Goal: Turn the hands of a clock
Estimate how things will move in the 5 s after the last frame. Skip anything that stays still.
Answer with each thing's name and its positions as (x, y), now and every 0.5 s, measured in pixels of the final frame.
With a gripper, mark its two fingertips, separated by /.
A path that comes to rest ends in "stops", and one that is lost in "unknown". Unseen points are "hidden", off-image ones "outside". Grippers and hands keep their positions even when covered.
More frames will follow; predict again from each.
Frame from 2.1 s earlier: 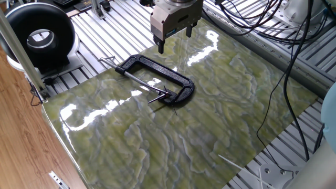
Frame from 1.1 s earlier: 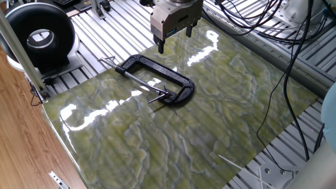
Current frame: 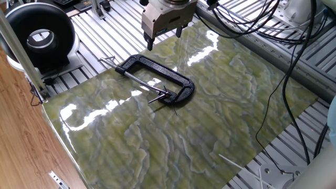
gripper: (162, 45)/(165, 43) (162, 45)/(165, 44) (162, 46)/(165, 45) (161, 46)/(163, 45) (163, 46)/(166, 44) (157, 44)/(163, 41) (157, 46)/(160, 45) (158, 50)/(161, 49) (153, 51)/(156, 51) (151, 54)/(154, 53) (147, 54)/(150, 53)

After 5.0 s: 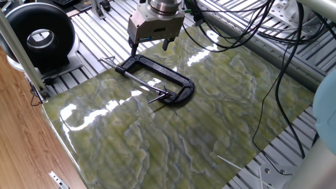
gripper: (147, 54)/(150, 53) (150, 54)/(153, 54) (162, 57)/(164, 55) (164, 54)/(167, 53) (158, 63)/(161, 61) (138, 78)/(141, 77) (124, 85)/(127, 84) (123, 88)/(126, 87) (129, 92)/(131, 91) (131, 96)/(134, 94) (132, 98)/(135, 96)

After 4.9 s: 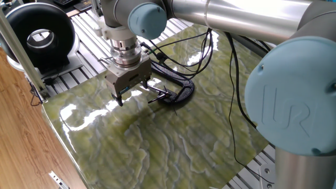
gripper: (132, 97)/(135, 96) (132, 99)/(135, 97) (133, 99)/(136, 97) (134, 98)/(137, 97) (135, 97)/(137, 96) (136, 96)/(138, 95) (137, 95)/(140, 93) (140, 93)/(142, 91) (139, 93)/(141, 92) (137, 93)/(142, 90) (133, 94)/(142, 87)

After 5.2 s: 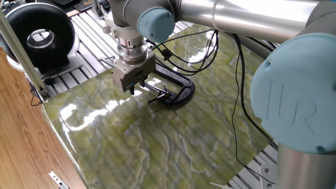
black clock minute hand: (156, 89) (156, 89) (156, 89) (157, 89) (157, 88) (158, 87) (159, 87) (161, 86) (162, 86) (163, 85) (165, 84)
gripper: (133, 94)/(142, 87) (135, 94)/(144, 88) (136, 94)/(145, 87) (137, 93)/(146, 86) (138, 92)/(147, 86) (140, 91)/(148, 84) (141, 89)/(150, 83) (144, 89)/(152, 82) (146, 88)/(154, 81) (149, 87)/(156, 80) (152, 86)/(159, 79)

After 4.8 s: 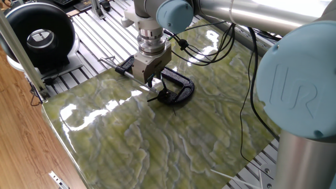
black clock minute hand: (164, 85) (166, 84) (167, 83) (169, 83) (170, 84) (171, 84) (171, 84) stops
thin clock second hand: (170, 100) (170, 100) (170, 100) (170, 100) (170, 100) (169, 101) (169, 101) (168, 101) (167, 101) (165, 101) (163, 100)
gripper: (150, 86)/(158, 80) (153, 86)/(160, 79) (155, 85)/(162, 78) (158, 85)/(165, 78) (160, 86)/(167, 79) (162, 87)/(169, 79) (163, 87)/(170, 79) (164, 87)/(171, 79) (165, 87)/(172, 79) (167, 87)/(173, 80) (168, 87)/(175, 80)

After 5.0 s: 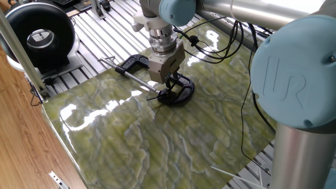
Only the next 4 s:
gripper: (168, 87)/(175, 80) (169, 87)/(175, 80) (170, 87)/(177, 80) (171, 87)/(177, 80) (170, 87)/(177, 80) (163, 85)/(170, 77) (150, 84)/(157, 77) (141, 82)/(146, 78) (133, 76)/(136, 74)

